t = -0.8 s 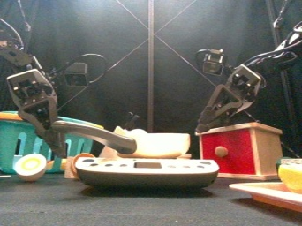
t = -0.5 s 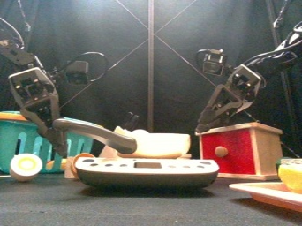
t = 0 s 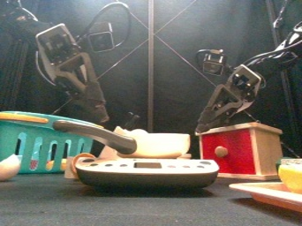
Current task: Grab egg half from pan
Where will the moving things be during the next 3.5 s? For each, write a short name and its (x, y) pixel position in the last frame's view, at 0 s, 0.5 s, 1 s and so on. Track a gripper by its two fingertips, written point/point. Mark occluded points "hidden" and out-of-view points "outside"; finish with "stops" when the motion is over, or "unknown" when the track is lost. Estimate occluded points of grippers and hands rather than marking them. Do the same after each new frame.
left gripper: (106, 122)/(97, 122) (134, 129)/(124, 133) (138, 138)/(126, 139) (139, 142)/(127, 143) (137, 145)/(128, 144) (137, 146)/(129, 145) (138, 145)/(130, 144) (139, 144)/(132, 144)

